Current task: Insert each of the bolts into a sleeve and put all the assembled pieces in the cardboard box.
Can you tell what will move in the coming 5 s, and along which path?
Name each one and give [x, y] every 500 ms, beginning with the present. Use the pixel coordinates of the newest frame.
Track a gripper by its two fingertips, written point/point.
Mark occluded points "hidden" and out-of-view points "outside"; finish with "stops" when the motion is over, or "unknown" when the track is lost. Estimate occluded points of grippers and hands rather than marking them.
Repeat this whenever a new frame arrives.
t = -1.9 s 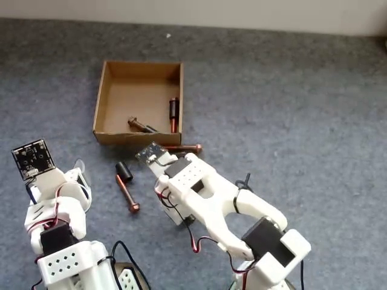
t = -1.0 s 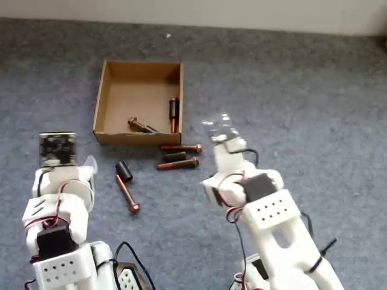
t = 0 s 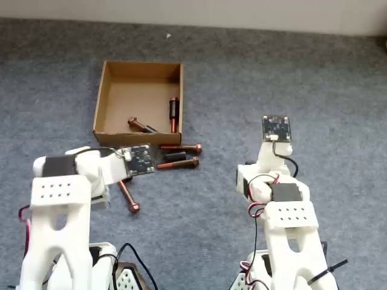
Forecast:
copper bolt: [128, 194] [128, 193] hidden hidden hidden hidden hidden hidden [138, 136] [148, 139] [157, 142]
black sleeve: hidden hidden hidden hidden hidden hidden hidden hidden [229, 161] [209, 164] [189, 168]
left gripper: [95, 173]/[102, 201] [115, 180]/[121, 205] [125, 184]/[130, 204] [128, 185]/[132, 199] [131, 186]/[134, 193] [130, 184]/[134, 191] [129, 175]/[133, 181] [128, 148]/[137, 152] [131, 131]/[144, 133] [139, 131]/[153, 133] [146, 130]/[162, 133]
right gripper: [247, 172]/[259, 170] [252, 170]/[263, 170] [253, 169]/[265, 169] [253, 169]/[265, 169] [253, 169]/[265, 169] [253, 169]/[265, 169] [254, 171]/[265, 171] [242, 169]/[254, 168] [221, 163]/[235, 159] [201, 169]/[215, 159] [181, 175]/[194, 159]

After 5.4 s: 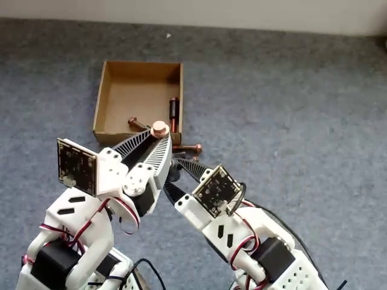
copper bolt: [164, 144] [170, 155] [184, 163] [197, 167] [183, 144] [161, 110] [161, 112] [161, 113] [160, 113] [160, 113] hidden
black sleeve: [174, 171] [177, 169] [184, 164] [196, 167] [183, 144] [160, 108] [160, 109] hidden [162, 117] [162, 117] hidden
left gripper: [152, 130]/[169, 134] [157, 141]/[175, 144] [159, 150]/[186, 165] [120, 149]/[151, 159] [97, 162]/[122, 163] [91, 170]/[105, 172] stops
right gripper: [165, 179]/[177, 159] [170, 178]/[181, 156] [180, 172]/[190, 152] [185, 166]/[203, 158] [173, 147]/[189, 140] [152, 111]/[167, 105] [153, 111]/[168, 106] [158, 117]/[177, 108] [172, 151]/[191, 143] [164, 163]/[184, 153] [165, 168]/[183, 156]

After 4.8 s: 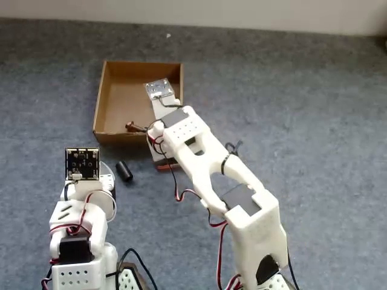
copper bolt: [178, 165] [177, 175] [177, 175] [177, 179] [177, 181] [176, 189] [176, 191] [176, 191] [176, 191] [176, 192] hidden
black sleeve: hidden hidden hidden hidden hidden hidden [239, 155] [253, 152] [262, 149] stops
left gripper: [91, 170]/[105, 172] [91, 170]/[105, 172] [91, 170]/[105, 172] [91, 170]/[105, 172] [91, 170]/[105, 172] [91, 170]/[105, 172] [106, 158]/[116, 161] [132, 161]/[142, 170] [156, 175]/[161, 193] [173, 183]/[175, 200] [182, 188]/[183, 198]
right gripper: [163, 166]/[183, 155] [167, 171]/[183, 159] [169, 170]/[182, 158] [170, 175]/[181, 163] [172, 175]/[182, 166] [189, 171]/[201, 164] [220, 165]/[233, 160] [246, 157]/[259, 156] [253, 153]/[268, 155] stops

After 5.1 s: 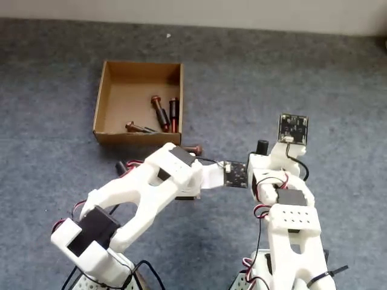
copper bolt: hidden hidden hidden [164, 146] [164, 145] [165, 145] [168, 148] [184, 160] [186, 167] [190, 172] [161, 120]
black sleeve: [262, 149] [268, 149] [263, 145] [236, 146] [200, 161] [179, 170] [179, 171] [186, 164] [186, 166] [188, 169] [159, 116]
left gripper: [183, 189]/[184, 197] [172, 178]/[176, 185] [160, 156]/[169, 162] [156, 139]/[168, 143] [153, 134]/[168, 137] [153, 132]/[169, 134] [155, 135]/[172, 137] [160, 160]/[186, 166] [132, 161]/[160, 172] [85, 174]/[106, 176] [77, 179]/[91, 178]
right gripper: [253, 153]/[268, 155] [259, 153]/[274, 156] [254, 150]/[269, 152] [227, 153]/[243, 150] [192, 167]/[208, 159] [171, 177]/[186, 165] [171, 179]/[185, 166] [181, 174]/[194, 161] [178, 170]/[194, 161] [181, 174]/[197, 166] [153, 126]/[168, 117]

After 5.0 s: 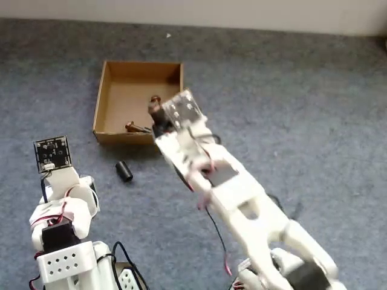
copper bolt: [161, 113] hidden hidden [144, 117] [144, 117] [144, 117] [144, 117] hidden [144, 117] stops
copper bolt: [161, 120] [160, 105] [161, 110] [162, 114] [162, 115] [162, 115] [162, 115] [162, 115] hidden [162, 115] [162, 115]
black sleeve: [159, 116] [158, 101] [160, 106] [162, 111] [162, 112] [162, 112] [162, 112] [162, 112] hidden [162, 112] [162, 112]
black sleeve: [124, 172] [124, 172] hidden hidden hidden hidden [126, 171] [146, 163] [169, 156] hidden [256, 155]
left gripper: [77, 179]/[91, 178] [77, 179]/[91, 178] [73, 179]/[86, 178] [69, 180]/[80, 178] [68, 180]/[79, 178] [68, 180]/[79, 178] [68, 180]/[79, 178] [69, 180]/[80, 177] [75, 178]/[87, 176] [99, 171]/[114, 173] [138, 158]/[153, 169]
right gripper: [153, 126]/[168, 117] [152, 108]/[166, 101] [136, 137]/[152, 128] [120, 166]/[138, 155] [117, 174]/[133, 164] [117, 177]/[130, 167] [120, 176]/[131, 167] [139, 168]/[152, 160] [177, 163]/[190, 156] [217, 164]/[231, 160] [247, 158]/[263, 158]

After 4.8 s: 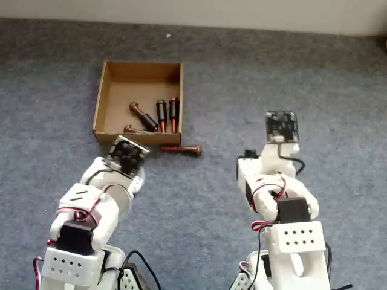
copper bolt: [182, 149] [182, 149] hidden hidden hidden hidden hidden hidden [177, 130] [167, 131] [161, 133]
black sleeve: [250, 156] [264, 154] [270, 153] [270, 153] [270, 153] [270, 153] [270, 155] [270, 156] [256, 154] [220, 163] [189, 174]
left gripper: [123, 162]/[141, 169] [160, 152]/[171, 168] [181, 146]/[188, 167] [187, 144]/[192, 164] [188, 146]/[191, 160] [189, 146]/[191, 159] [184, 138]/[187, 147] [177, 132]/[183, 139] [171, 126]/[181, 130] [158, 123]/[172, 126] [151, 123]/[167, 126]
right gripper: [241, 159]/[257, 158] [254, 155]/[271, 157] [261, 152]/[278, 156] [261, 152]/[278, 156] [261, 152]/[278, 156] [261, 153]/[278, 156] [260, 155]/[278, 158] [260, 155]/[278, 159] [246, 156]/[264, 156] [211, 166]/[228, 160] [180, 177]/[196, 167]

